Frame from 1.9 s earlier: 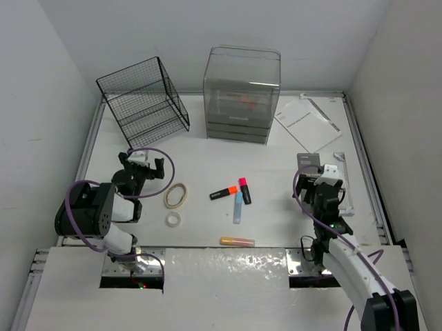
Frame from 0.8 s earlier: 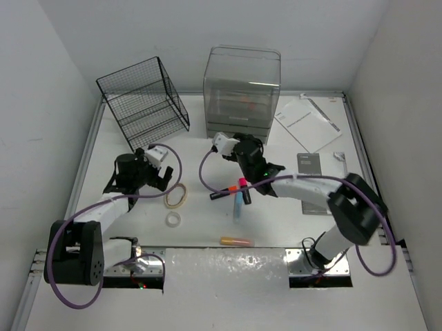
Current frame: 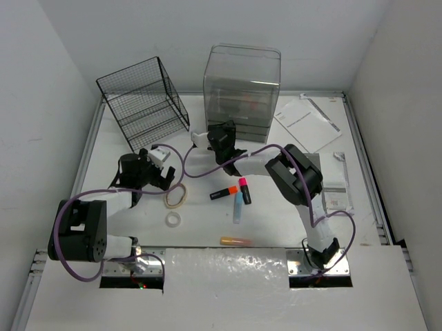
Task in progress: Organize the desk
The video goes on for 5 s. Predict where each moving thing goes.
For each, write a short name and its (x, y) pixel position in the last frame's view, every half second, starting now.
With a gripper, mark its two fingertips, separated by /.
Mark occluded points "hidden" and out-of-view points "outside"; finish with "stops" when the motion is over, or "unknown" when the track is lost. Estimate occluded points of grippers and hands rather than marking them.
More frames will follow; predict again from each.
pastel orange highlighter: (237, 242) (237, 242) (237, 242) (237, 242) (237, 242) hidden hidden hidden hidden (250, 148) (250, 148)
robot's left gripper: (156, 163)/(175, 177) (156, 163)/(175, 176) (156, 163)/(175, 176) (156, 163)/(175, 176) (155, 163)/(174, 176) (155, 163)/(174, 176) (155, 163)/(174, 176) (155, 163)/(174, 176) (177, 153)/(192, 173) (211, 179)/(216, 202) (224, 181)/(228, 199)
robot's right gripper: (231, 131)/(232, 121) (234, 124)/(234, 123) (236, 137)/(236, 137) (235, 167)/(236, 159) (220, 193)/(234, 170) (230, 246)/(235, 228) (228, 235)/(229, 233) (229, 144)/(232, 141) (236, 149)/(243, 135) (257, 131)/(278, 116) (286, 163)/(311, 154)

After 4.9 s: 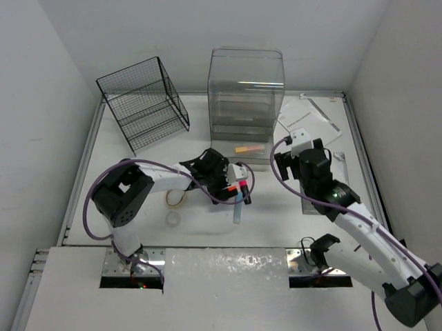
black highlighter with orange cap: (223, 192) (221, 186) hidden hidden (229, 150) stops
black highlighter with pink cap: (245, 191) (245, 191) (245, 191) (245, 191) (245, 191) (245, 191) (245, 192) hidden hidden hidden (257, 157)
robot's left gripper: (222, 179)/(227, 200) (224, 192)/(225, 197) (234, 126)/(237, 133) (224, 132)/(226, 137) (225, 123)/(233, 135) (186, 121)/(200, 134) (168, 144)/(183, 159) (167, 149)/(183, 163) (169, 156)/(182, 173) (183, 168)/(192, 189) (231, 195)/(224, 218)
robot's right gripper: (284, 161)/(310, 152) (289, 163)/(316, 156) (284, 173)/(309, 167) (273, 182)/(294, 177) (259, 191)/(279, 184) (246, 191)/(257, 185) (240, 191)/(249, 186) (245, 190)/(247, 188) (250, 133)/(252, 130) (251, 142)/(265, 125) (277, 144)/(302, 132)

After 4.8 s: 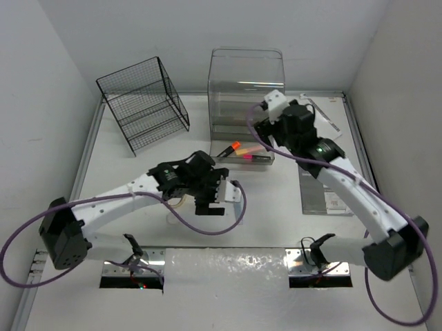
black highlighter with orange cap: (229, 150) (229, 150) (229, 150) (229, 150) (229, 150) (229, 150) (229, 150) (230, 151) (229, 148) (228, 137) hidden
light blue highlighter: (238, 208) hidden hidden hidden hidden (240, 137) (227, 146) (228, 146) (228, 143) (227, 132) hidden
robot's left gripper: (220, 187)/(217, 212) (241, 194)/(231, 215) (249, 196)/(236, 214) (246, 205)/(243, 209) (241, 170)/(241, 175) (235, 133)/(237, 138) (223, 123)/(230, 136) (186, 115)/(198, 127) (166, 158)/(177, 167) stops
robot's right gripper: (266, 134)/(289, 119) (281, 164)/(306, 154) (278, 171)/(301, 160) (278, 170)/(301, 161) (288, 167)/(314, 163) (289, 168)/(315, 165) (278, 173)/(299, 167) (262, 179)/(262, 179) (242, 168)/(242, 168) (241, 137)/(241, 137) (241, 130)/(242, 129)

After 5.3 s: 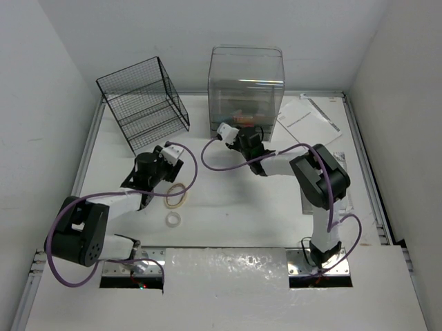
beige masking tape roll: (175, 196) (175, 196) (175, 196) (175, 196) (175, 196) (175, 196) (174, 199) (199, 155) (220, 141) (222, 148) (222, 150)
robot's left gripper: (167, 157)/(178, 165) (166, 157)/(178, 166) (165, 157)/(177, 165) (166, 157)/(178, 165) (167, 157)/(178, 165) (174, 160)/(182, 170) (171, 190)/(175, 197) (178, 153)/(179, 154) (216, 134)/(218, 137) (225, 131)/(229, 137) (196, 160)/(197, 176)
robot's right gripper: (242, 139)/(247, 133) (244, 140)/(246, 131) (248, 131)/(248, 131) (243, 149)/(243, 148) (246, 171)/(247, 156) (227, 179)/(244, 158) (238, 195)/(256, 177) (254, 193)/(277, 180) (265, 197)/(289, 188) (265, 201)/(289, 191) (264, 202)/(287, 192)

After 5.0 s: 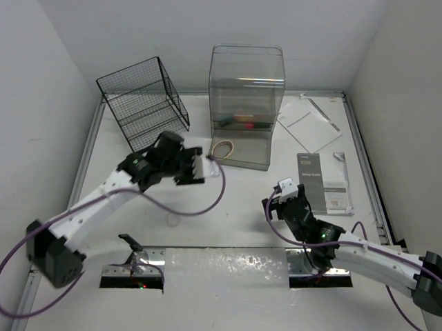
beige masking tape roll: (222, 150) (222, 150) (222, 150) (222, 150) (222, 150) hidden (222, 150) (222, 148) (223, 133) (223, 127) (223, 127)
small clear tape roll: (173, 219) (173, 219) (175, 217) (210, 167) hidden hidden (254, 159) hidden (258, 136) hidden hidden
robot's left gripper: (195, 161)/(196, 176) (175, 203)/(173, 218) (177, 212)/(176, 214) (214, 153)/(214, 155) (245, 143)/(246, 144) (246, 147)/(251, 157) (210, 133)/(220, 147) (161, 161)/(175, 171) (160, 156)/(174, 165) (160, 157)/(174, 167) (164, 159)/(177, 169)
robot's right gripper: (264, 202)/(287, 192) (261, 203)/(283, 192) (262, 200)/(285, 189) (272, 198)/(297, 191) (277, 199)/(302, 194) (277, 203)/(301, 197) (272, 192)/(273, 191) (242, 165)/(243, 164) (245, 143)/(245, 143) (245, 135)/(245, 135) (252, 145)/(263, 138)

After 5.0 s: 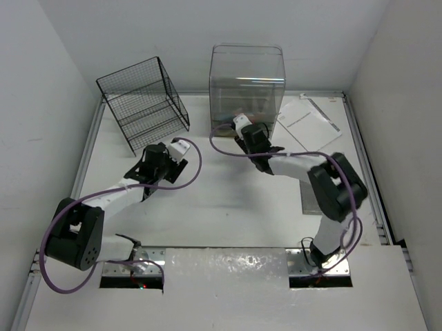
grey and white setup guide: (325, 183) (325, 183) (325, 183) (324, 183) (318, 179) (303, 180) (294, 187) (293, 189) (297, 193) (299, 193) (301, 189)
robot's left gripper: (164, 159)/(177, 169) (169, 160)/(181, 171) (172, 163)/(184, 174) (174, 160)/(186, 171) (184, 160)/(195, 172) (239, 164)/(246, 179) (262, 180)/(271, 192) (269, 188)/(277, 195) (273, 202)/(274, 202) (275, 200)/(275, 200) (275, 193)/(275, 194)
robot's right gripper: (252, 145)/(261, 139) (307, 162)/(330, 166) (330, 174)/(354, 181) (326, 169)/(347, 173) (334, 167)/(334, 167) (325, 170)/(326, 171) (315, 182)/(316, 182) (315, 184)/(316, 184) (314, 181)/(314, 181) (306, 178)/(321, 184) (312, 171)/(313, 171)

